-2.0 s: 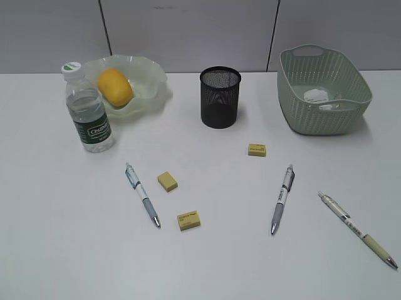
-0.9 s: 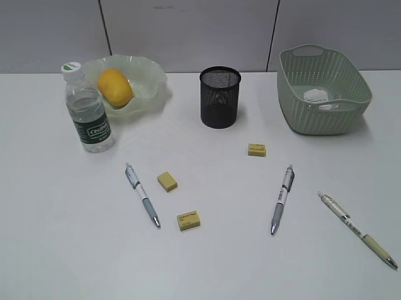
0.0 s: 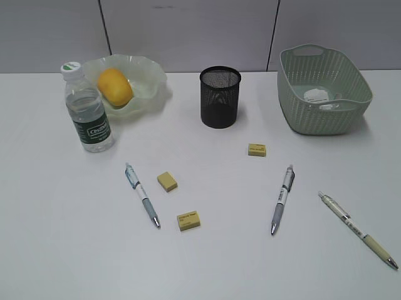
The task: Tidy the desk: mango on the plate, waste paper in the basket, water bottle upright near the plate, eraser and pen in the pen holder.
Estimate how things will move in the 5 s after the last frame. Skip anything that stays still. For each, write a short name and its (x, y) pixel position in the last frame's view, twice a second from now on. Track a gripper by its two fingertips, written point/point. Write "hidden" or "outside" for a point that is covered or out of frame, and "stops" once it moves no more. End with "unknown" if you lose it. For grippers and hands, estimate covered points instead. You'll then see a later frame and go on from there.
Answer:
robot's right gripper: outside outside outside (365, 145)/(400, 136) (343, 178)/(376, 170) (342, 213)/(373, 204) (345, 226)/(375, 216) (344, 228)/(374, 218) (343, 229)/(372, 219) (343, 232)/(373, 221) (348, 231)/(370, 224)

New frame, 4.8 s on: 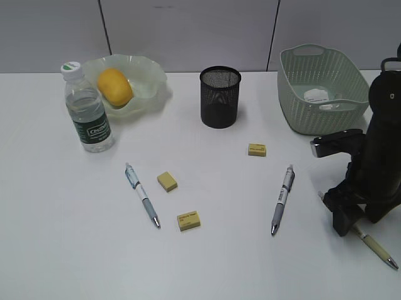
white pen with beige grip: (358, 231) (361, 231) (355, 227) (324, 142) (293, 56) (260, 16) (239, 27) (222, 47) (220, 73) (225, 88) (226, 91)
robot's right gripper: (343, 232)/(372, 221) (357, 231)/(364, 229) (352, 225)/(359, 224) (334, 147)/(341, 147) (288, 49)/(294, 48) (257, 16)/(263, 14) (231, 12)/(237, 11) (217, 42)/(223, 41) (212, 53)/(224, 50) (210, 64)/(232, 59) (233, 54)/(254, 49)

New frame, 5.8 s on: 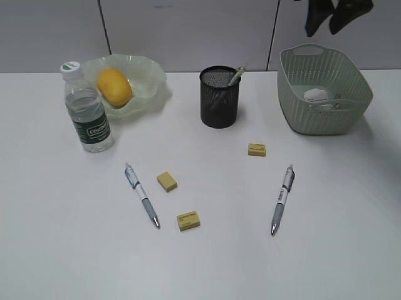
robot's left gripper: outside outside outside outside outside outside outside outside outside outside/(31, 200) (100, 160)/(131, 138)
robot's right gripper: (311, 31)/(333, 30) (351, 47)/(375, 45) outside outside stops

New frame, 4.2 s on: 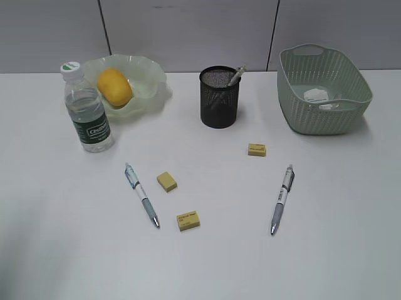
white pen with blue grip: (143, 195) (143, 195) (143, 195) (143, 195) (143, 195) (143, 195) (143, 195) (139, 197) (129, 203) (127, 205) (128, 201)
robot's left gripper: outside (40, 205)/(84, 181) (117, 162)/(145, 142) (111, 176)/(142, 161) (103, 174)/(135, 163) (115, 184)/(145, 172) (122, 184)/(145, 174) (123, 186)/(138, 180) (126, 186)/(134, 185) (131, 190)/(139, 191) (131, 187)/(138, 188)

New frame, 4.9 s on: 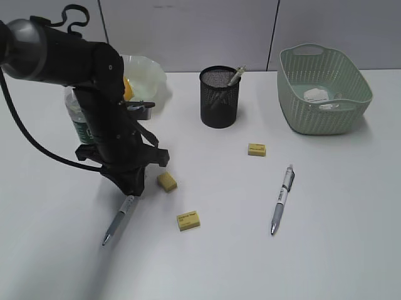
white pen with blue grip: (127, 206) (137, 174) (152, 129) (174, 85) (197, 41) (213, 39) (215, 55) (221, 85) stops
robot's left gripper: (131, 190)/(138, 191) (137, 159)/(145, 160) (155, 104)/(162, 104) (168, 7)/(176, 6) outside (211, 20)/(218, 21) (213, 38)/(220, 39) (205, 53)/(225, 56) (190, 37)/(212, 40) outside/(141, 2) outside

